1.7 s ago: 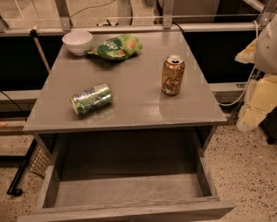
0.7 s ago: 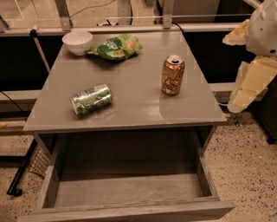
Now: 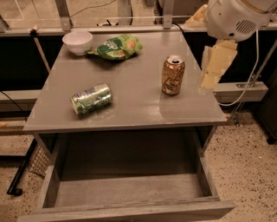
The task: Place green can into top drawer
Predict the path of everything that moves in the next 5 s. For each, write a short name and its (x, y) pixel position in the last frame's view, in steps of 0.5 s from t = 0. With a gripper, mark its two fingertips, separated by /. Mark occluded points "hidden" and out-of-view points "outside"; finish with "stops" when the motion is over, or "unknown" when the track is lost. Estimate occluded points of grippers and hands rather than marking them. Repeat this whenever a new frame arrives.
robot gripper: (203, 91)/(185, 26) (199, 91)/(180, 27) (184, 90)/(162, 33) (167, 87)/(140, 39) (150, 90)/(120, 46) (138, 94)/(106, 53) (130, 95)/(95, 57) (120, 97)/(84, 64) (115, 103)/(80, 69) (111, 107)/(78, 75) (106, 108)/(82, 82)

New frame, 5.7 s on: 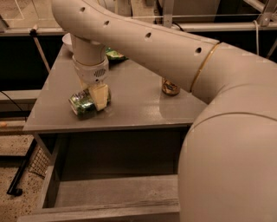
green can: (90, 99) (93, 100) (97, 101) (101, 103) (109, 108) (114, 111) (110, 119) (99, 131) (92, 147) (93, 147) (94, 151)
robot gripper: (101, 108)/(86, 90) (104, 110)/(90, 91) (107, 111)/(93, 92) (112, 113)/(99, 94) (120, 119)/(109, 98) (124, 124)/(114, 102) (120, 133)/(110, 109) (112, 145)/(99, 120) (106, 159)/(90, 135) (106, 160)/(91, 135) (108, 162)/(92, 141)

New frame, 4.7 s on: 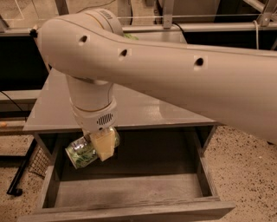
green can: (93, 147) (95, 152) (96, 155) (99, 158) (103, 163) (105, 166) (107, 169) (109, 171) (111, 173) (112, 175) (112, 175)
robot gripper: (106, 160)/(91, 136) (109, 162)/(92, 142) (109, 163)/(93, 146) (113, 165)/(95, 150) (117, 169)/(98, 155) (119, 170)/(99, 159) (120, 172)/(100, 163) (122, 174)/(101, 166) (123, 176)/(103, 168) (123, 176)/(104, 169) (124, 177)/(103, 169)

